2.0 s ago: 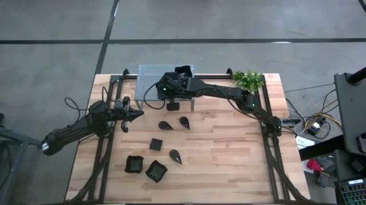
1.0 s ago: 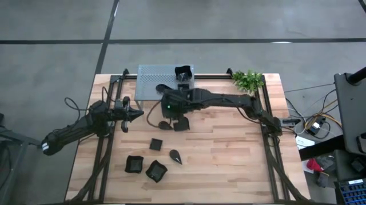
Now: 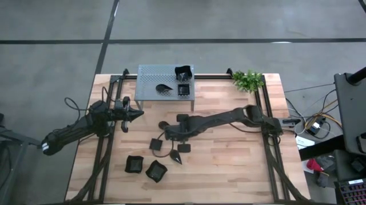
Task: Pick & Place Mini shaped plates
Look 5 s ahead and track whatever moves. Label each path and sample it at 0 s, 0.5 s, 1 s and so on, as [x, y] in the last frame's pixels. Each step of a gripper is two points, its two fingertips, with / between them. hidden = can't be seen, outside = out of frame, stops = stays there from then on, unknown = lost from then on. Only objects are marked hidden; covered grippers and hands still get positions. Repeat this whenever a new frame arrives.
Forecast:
black teardrop mini plate: hidden hidden hidden hidden hidden [178, 124] [169, 117] [161, 99] [162, 93] [162, 86] [163, 86]
robot's right gripper: [179, 135]/[179, 134] [182, 130]/[182, 127] [182, 128]/[183, 124] [183, 127]/[184, 124] [184, 125]/[184, 125] [180, 128]/[180, 128] [172, 122]/[172, 122] [165, 102]/[165, 102] [165, 88]/[165, 88] stops

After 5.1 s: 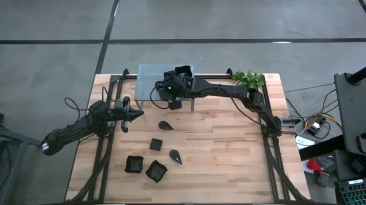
black teardrop mini plate: [176, 157] [176, 157] [176, 157] [176, 157] [176, 157] hidden [176, 157] [176, 157] [175, 157] [175, 157] [171, 143]
robot's right gripper: [165, 89]/[165, 89] [165, 90]/[165, 88] [162, 99]/[162, 96] [165, 124]/[164, 122] [165, 149]/[165, 147] [169, 159]/[169, 154] [173, 162]/[173, 157] [176, 165]/[175, 161] [179, 164]/[178, 160] [178, 160]/[178, 159] [177, 152]/[177, 152]

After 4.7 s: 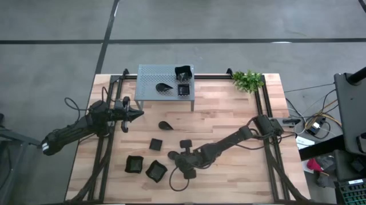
black teardrop mini plate: [174, 157] [169, 136] [164, 110] [162, 87] stops
robot's right gripper: [178, 159]/[178, 159] [175, 145]/[175, 145] [168, 111]/[168, 111] [167, 89]/[167, 88] [166, 88]/[166, 88] [167, 89]/[167, 89] [166, 88]/[166, 88] [166, 89]/[166, 87] [162, 107]/[162, 105] [163, 125]/[163, 121] [166, 131]/[165, 127]

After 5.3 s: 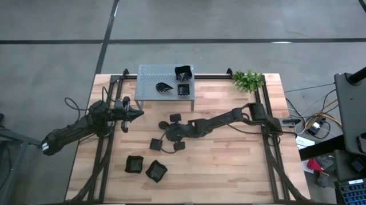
black teardrop mini plate: [165, 126] [165, 126] [165, 126] [166, 126] [166, 126] [166, 126] [161, 122] [159, 92] [163, 83] [164, 85] [164, 87]
robot's right gripper: [167, 134]/[167, 130] [168, 133]/[167, 130] [167, 134]/[166, 132] [165, 132]/[165, 130] [166, 130]/[166, 128] [167, 129]/[166, 129] [162, 125]/[162, 125] [160, 97]/[160, 96] [163, 87]/[163, 87] [163, 89]/[163, 89] [160, 98]/[160, 94]

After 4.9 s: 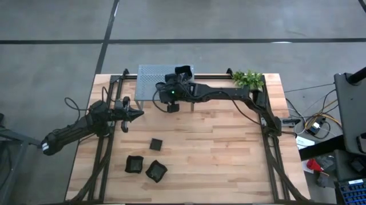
robot's right gripper: [162, 94]/[162, 91] [161, 114]/[160, 112] [163, 129]/[162, 126] [166, 147]/[164, 144] [160, 150]/[158, 147] [161, 150]/[159, 147] [160, 145]/[159, 144] [160, 147]/[159, 146] [160, 143]/[160, 143] [160, 145]/[160, 145] [160, 146]/[158, 143]

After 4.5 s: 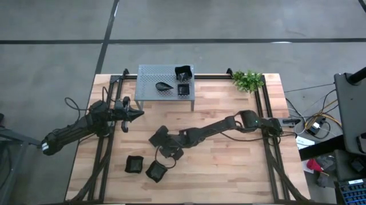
black square mini plate: [156, 140] [156, 140] [157, 140] [157, 140] [160, 130] [166, 117] [173, 104] [181, 91] [182, 88] stops
robot's right gripper: [160, 145]/[160, 145] [160, 146]/[158, 143] [160, 144]/[159, 141] [160, 143]/[160, 143] [161, 138]/[161, 138] [175, 106]/[175, 106] [184, 91]/[184, 91] [183, 92]/[183, 92] [185, 91]/[185, 88] [185, 102]/[185, 99] [188, 117]/[188, 117]

